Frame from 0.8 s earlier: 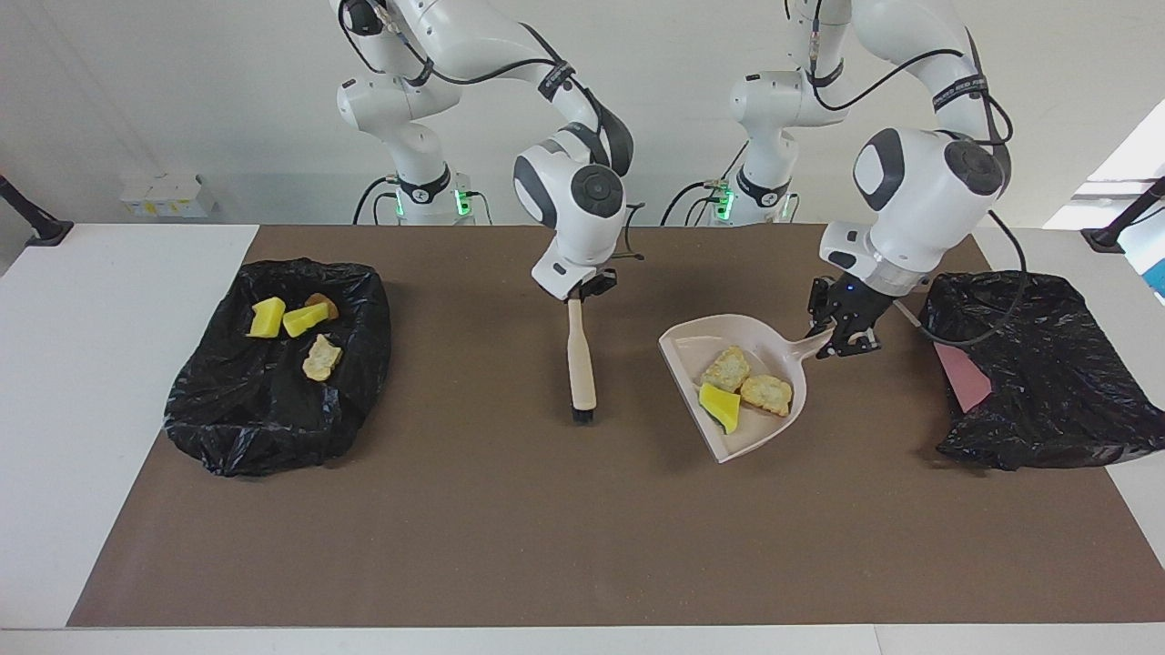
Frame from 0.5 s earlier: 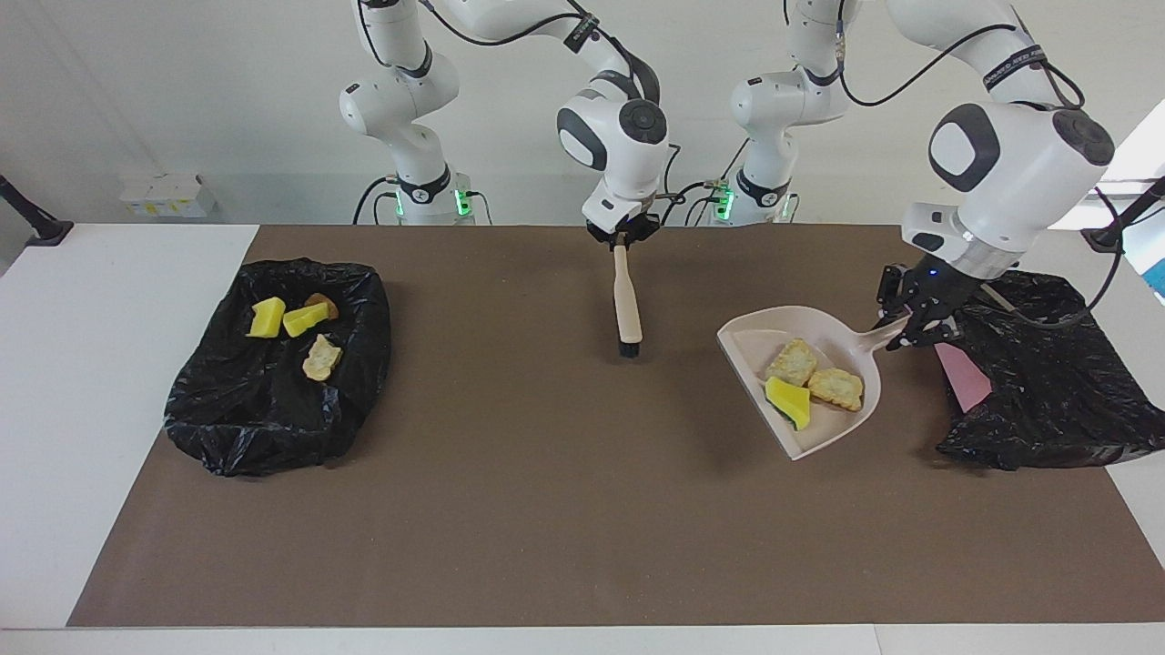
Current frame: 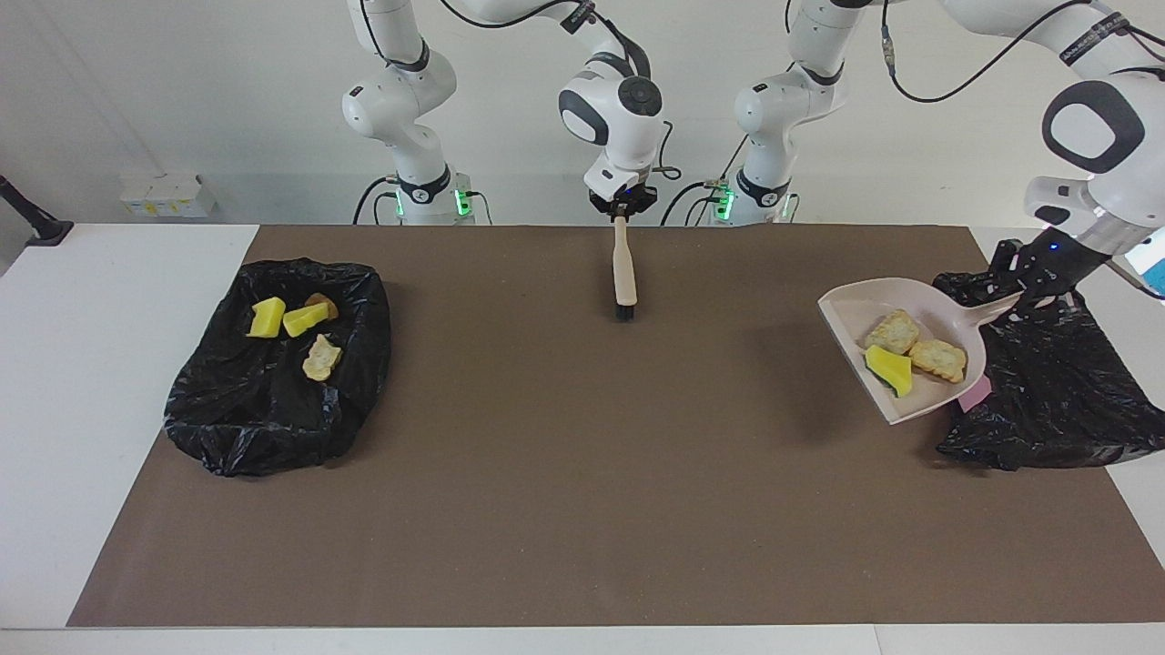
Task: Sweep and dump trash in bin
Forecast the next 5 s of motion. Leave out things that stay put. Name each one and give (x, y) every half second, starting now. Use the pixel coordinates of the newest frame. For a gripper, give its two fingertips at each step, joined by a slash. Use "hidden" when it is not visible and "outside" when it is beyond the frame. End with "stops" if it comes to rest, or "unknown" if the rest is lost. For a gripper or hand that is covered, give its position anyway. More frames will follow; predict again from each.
pale pink dustpan: (905, 344) (995, 311) (1019, 304) (1085, 306) (1125, 300) (1113, 307) (1067, 330) (965, 372) (892, 392) (766, 422) (650, 443)
yellow sponge piece: (888, 369) (975, 339) (995, 331) (1040, 342) (1017, 361) (1016, 362) hidden (1018, 360) stops
squarish tan bread piece: (892, 333) (977, 304) (1001, 297) (1044, 305) (987, 320) (979, 320) hidden (999, 331) stops
oblong tan bread piece: (937, 360) (1026, 326) (1050, 319) (1084, 336) (1052, 354) (1047, 357) hidden (1047, 357) stops
robot's left gripper: (990, 307)/(1002, 322) (1085, 275)/(1097, 289) outside outside outside outside (1104, 274)/(1124, 286) (991, 298)/(1012, 308) (868, 310)/(888, 314) (749, 336)/(768, 338) (640, 368)/(657, 369)
robot's right gripper: (614, 220)/(625, 220) (615, 221)/(626, 221) (609, 225)/(626, 224) (603, 238)/(635, 236) (554, 286)/(598, 289) (425, 328)/(476, 338) (357, 270)/(413, 284) (327, 214)/(389, 226) (311, 211)/(376, 221) (298, 213)/(364, 221) (297, 213)/(363, 221)

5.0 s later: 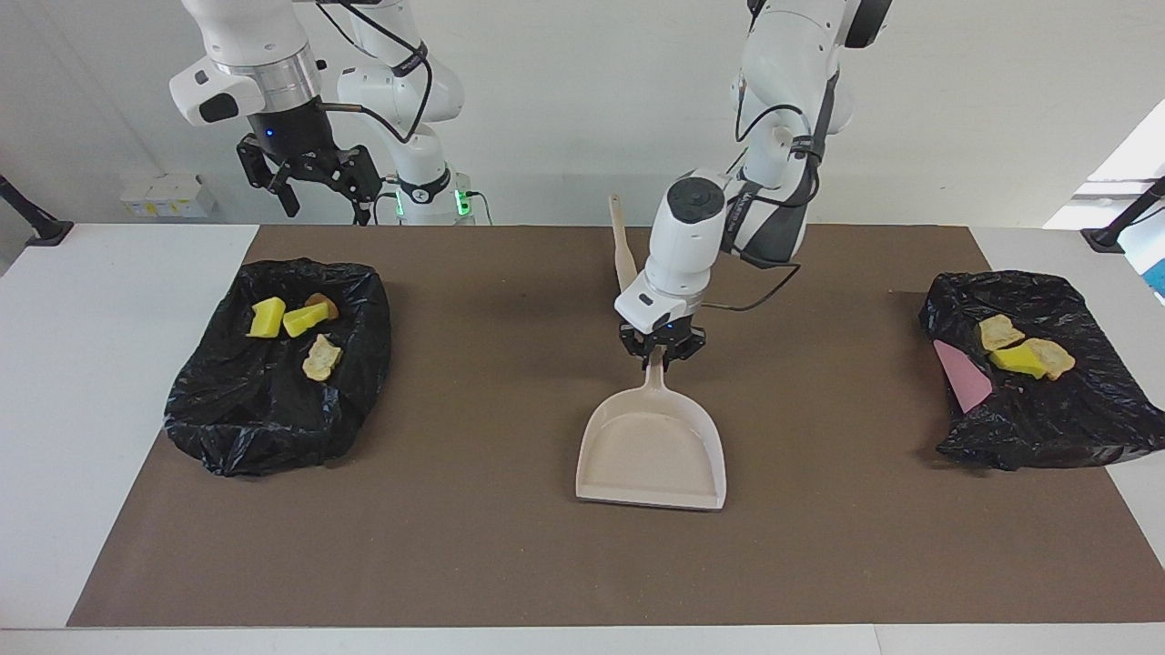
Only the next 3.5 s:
pale pink dustpan: (652, 444) (619, 433) stops
robot's left gripper: (646, 368)/(663, 369) (604, 367)/(637, 366) (661, 369)/(712, 363) (764, 378)/(820, 373) (859, 348)/(918, 347) (885, 334)/(944, 332) (884, 331)/(942, 329) (874, 311)/(934, 310)

